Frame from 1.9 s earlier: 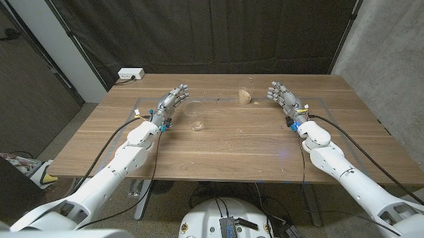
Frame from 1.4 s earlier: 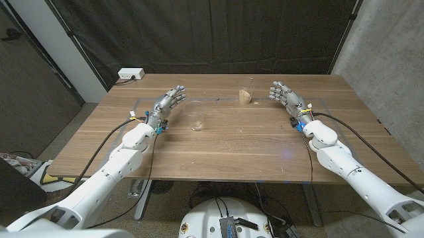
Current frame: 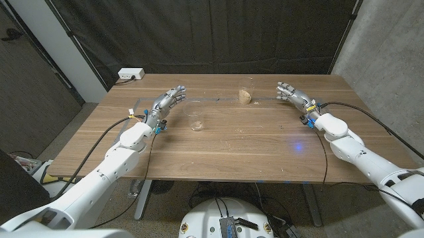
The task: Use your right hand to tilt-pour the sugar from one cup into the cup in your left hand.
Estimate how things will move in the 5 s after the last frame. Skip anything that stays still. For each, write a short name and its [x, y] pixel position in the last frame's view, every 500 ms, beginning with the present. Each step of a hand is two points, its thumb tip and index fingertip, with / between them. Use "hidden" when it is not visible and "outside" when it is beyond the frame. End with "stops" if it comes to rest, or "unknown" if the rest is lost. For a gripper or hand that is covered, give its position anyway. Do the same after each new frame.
right robot hand: [278, 88]/[278, 83] [278, 92]/[280, 85] [278, 95]/[281, 87] [277, 97]/[282, 87] [275, 98]/[281, 87] [271, 97]/[276, 86] [267, 96]/[273, 85] [263, 95]/[267, 84] [258, 94]/[262, 84] [253, 93]/[258, 83] [249, 92]/[255, 83]

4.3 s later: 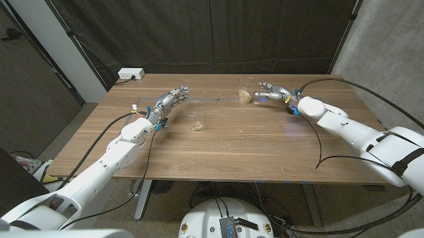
right robot hand: [255, 94]/[259, 83] [251, 93]/[256, 83] [247, 91]/[254, 83] [246, 92]/[254, 83] [245, 92]/[254, 83] [241, 91]/[251, 83] [238, 89]/[247, 82] [236, 89]/[246, 82] [237, 90]/[246, 83] stops

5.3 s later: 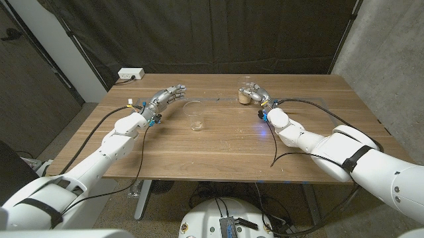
clear plastic cup with sugar: [246, 91] [248, 85] [253, 83] [259, 84] [265, 83] [271, 81] [275, 80] [278, 80] [275, 83] [269, 86] [269, 85]
left robot hand: [180, 86]/[185, 87] [181, 86]/[186, 87] [182, 87]/[187, 88] [183, 88]/[188, 89] [185, 88]/[189, 90] [185, 89]/[190, 90] [185, 89]/[190, 90] [184, 90]/[189, 90] [178, 93]/[183, 94] [171, 98]/[177, 98] [170, 102]/[176, 100]
right robot hand: [239, 90]/[244, 85] [242, 85]/[248, 80] [248, 83]/[252, 78] [254, 83]/[257, 77] [261, 81]/[264, 76] [268, 79]/[270, 74] [272, 78]/[275, 74] [273, 78]/[277, 74] [271, 81]/[274, 77] [266, 83]/[269, 79] [265, 83]/[268, 78]

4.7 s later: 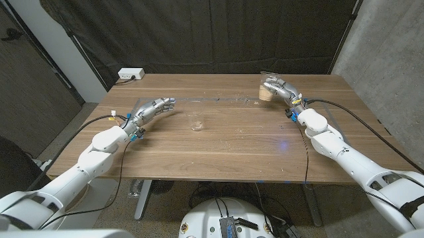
clear plastic cup with sugar: [268, 86] [270, 84] [272, 83] [273, 83] [273, 84] [274, 84] [275, 84] [278, 85] [281, 85] stops
left robot hand: [169, 100]/[175, 100] [171, 103]/[177, 101] [173, 107]/[178, 101] [178, 112]/[180, 102] [182, 120]/[183, 104] [186, 124]/[186, 104] [189, 123]/[190, 104] [196, 122]/[197, 104] [202, 122]/[201, 105] [204, 121]/[202, 106] [206, 121]/[205, 106]
right robot hand: [264, 84]/[267, 79] [266, 82]/[269, 77] [268, 81]/[271, 76] [268, 81]/[272, 77] [268, 82]/[272, 77] [269, 83]/[272, 77] [271, 83]/[273, 77] [273, 83]/[276, 78] [276, 84]/[278, 79] [278, 84]/[281, 79] [279, 84]/[282, 79]

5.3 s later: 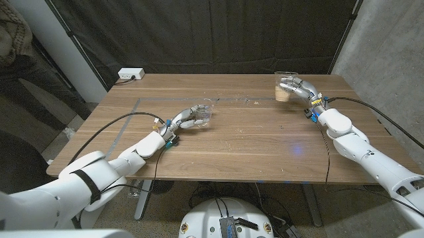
clear plastic cup with sugar: [285, 86] [287, 85] [290, 84] [294, 82] [296, 80] [298, 77] [299, 72] [301, 65] [305, 54] [305, 43] [297, 34]
empty clear plastic cup: [203, 113] [202, 108] [203, 102] [206, 95] [208, 90] [209, 87] [211, 86] [212, 86] [214, 87] [215, 88] [217, 88]
left robot hand: [207, 120]/[207, 106] [209, 116]/[207, 102] [210, 108]/[207, 96] [212, 99]/[208, 90] [213, 94]/[211, 85] [215, 90]/[213, 82] [216, 89]/[214, 81] [219, 88]/[216, 81] [220, 89]/[217, 82] [221, 90]/[219, 83] [223, 91]/[220, 83]
right robot hand: [280, 85]/[282, 79] [282, 84]/[284, 79] [286, 82]/[289, 78] [290, 80]/[293, 76] [292, 77]/[295, 73] [293, 74]/[297, 70] [294, 69]/[297, 65] [296, 62]/[298, 57] [299, 52]/[302, 47] [299, 40]/[302, 36] [291, 31]/[294, 26]

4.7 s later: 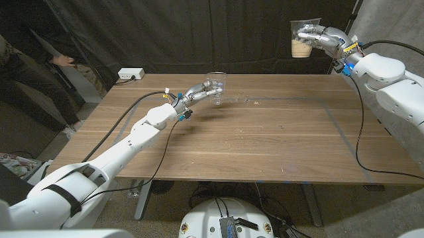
clear plastic cup with sugar: [303, 38] [293, 31] [278, 33] [267, 39] [259, 46] [255, 54] [254, 57] [254, 61] [255, 64] [255, 66] [255, 67]
empty clear plastic cup: [216, 88] [218, 88] [219, 88] [220, 88] [222, 88] [223, 88] [224, 87] [227, 87] [228, 88] stops
left robot hand: [222, 91]/[219, 83] [224, 91]/[221, 83] [225, 91]/[222, 83] [226, 91]/[224, 83] [227, 91]/[225, 83] [228, 91]/[226, 83] [229, 91]/[228, 83] [232, 91]/[231, 82] [233, 92]/[232, 82] stops
right robot hand: [298, 35]/[301, 30] [287, 28]/[290, 23] [273, 31]/[274, 25] [262, 37]/[262, 31] [254, 45]/[252, 39] [249, 54]/[246, 48] [248, 58]/[245, 52] [248, 62]/[244, 56] [248, 66]/[244, 60] [248, 69]/[244, 63] [248, 71]/[244, 65]

